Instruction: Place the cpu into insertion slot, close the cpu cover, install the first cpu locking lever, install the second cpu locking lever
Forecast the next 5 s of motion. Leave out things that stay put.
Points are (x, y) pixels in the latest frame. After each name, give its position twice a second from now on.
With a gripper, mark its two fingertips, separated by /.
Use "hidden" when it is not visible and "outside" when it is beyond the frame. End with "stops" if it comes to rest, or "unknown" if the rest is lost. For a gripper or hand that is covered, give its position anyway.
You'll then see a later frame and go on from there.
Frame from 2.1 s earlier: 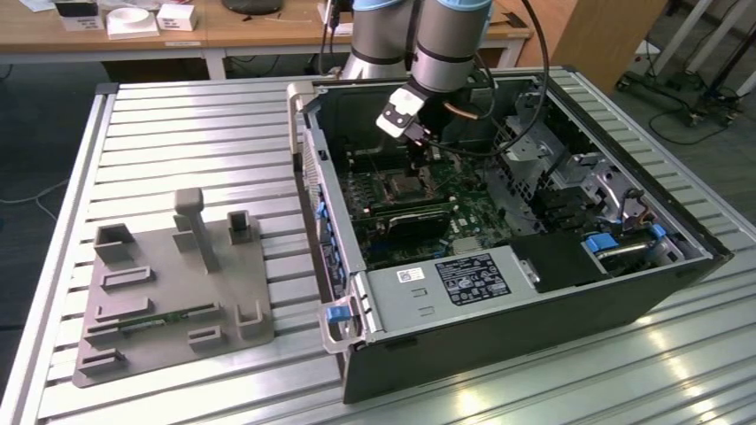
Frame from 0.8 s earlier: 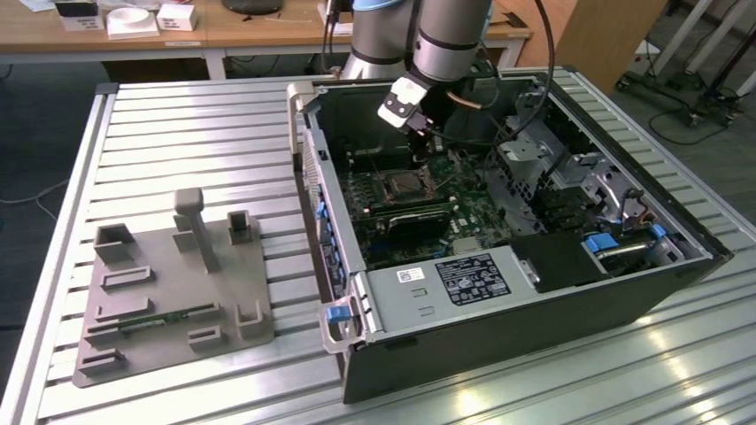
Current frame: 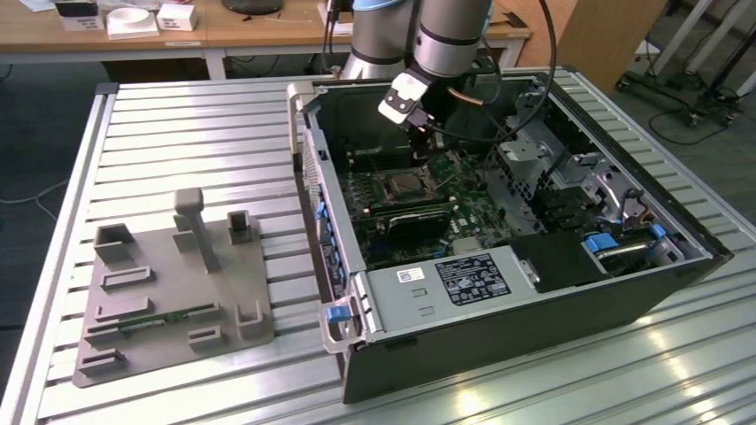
gripper: (416, 166)/(416, 166) (425, 165)/(425, 165) (429, 164)/(429, 164) (431, 159)/(430, 159) (432, 157)/(432, 157) (439, 157)/(439, 157) (442, 156)/(442, 155) (445, 152)/(445, 152) (452, 151)/(452, 151) (461, 150)/(461, 150) (465, 150)/(465, 150)

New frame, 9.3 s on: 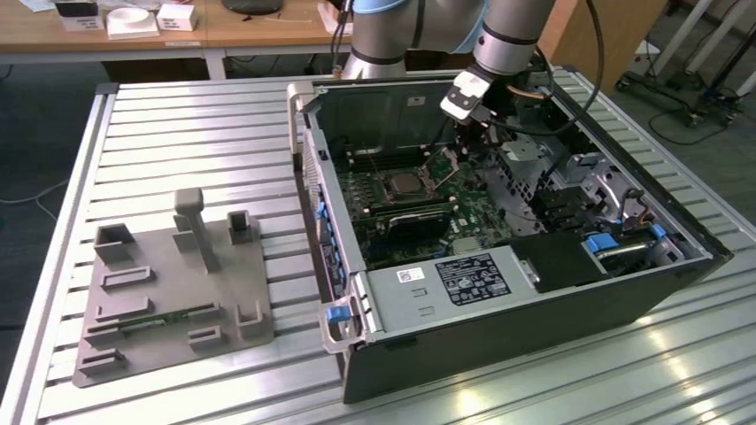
first metal CPU locking lever: (446, 179) (445, 179) (444, 178) (443, 177) (442, 176) (440, 175) (438, 174) (435, 173) (433, 173) stops
second metal CPU locking lever: (433, 156) (432, 155) (431, 154) (430, 154) (428, 153) (426, 152) (424, 152) (420, 153) (411, 159) (404, 167) (402, 170)
gripper: (462, 161)/(462, 161) (461, 160)/(461, 160) (459, 160)/(459, 160) (456, 161)/(456, 161) (453, 161)/(453, 161) (449, 162)/(449, 162) (445, 162)/(445, 162) (441, 162)/(441, 162) (438, 163)/(438, 163) (435, 163)/(435, 163) (432, 164)/(432, 163)

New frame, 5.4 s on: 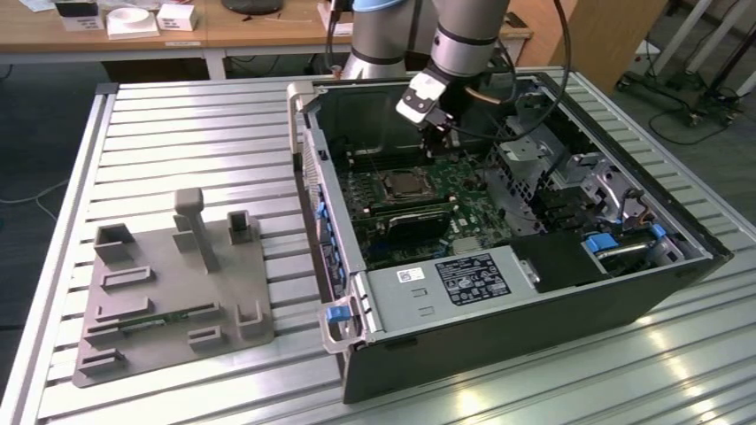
first metal CPU locking lever: (426, 174) (424, 174) (422, 175) (420, 177) (418, 179) (416, 180) (415, 183) (414, 186) (413, 189) stops
gripper: (429, 164)/(429, 164) (425, 165)/(425, 165) (420, 166)/(420, 166) (414, 168)/(414, 168) (410, 169)/(409, 169) (405, 171)/(405, 171) (400, 174)/(400, 174) (396, 177)/(396, 177) (395, 181)/(395, 181) stops

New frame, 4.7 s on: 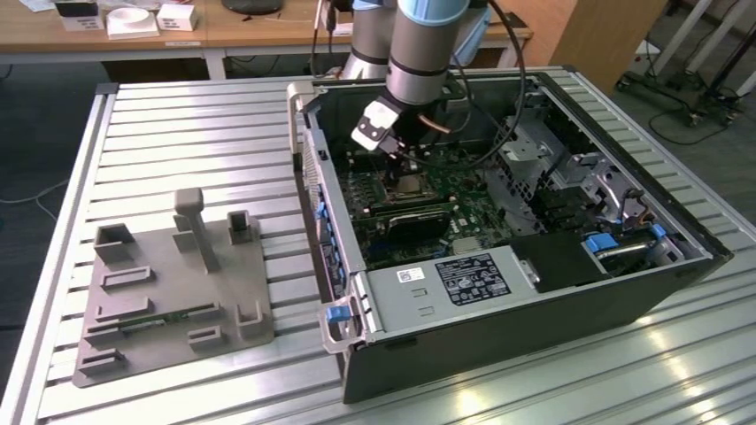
gripper: (394, 184)/(394, 184) (393, 185)/(393, 185) (393, 183)/(393, 183) (395, 180)/(395, 180) (402, 179)/(402, 179) (408, 178)/(408, 178) stops

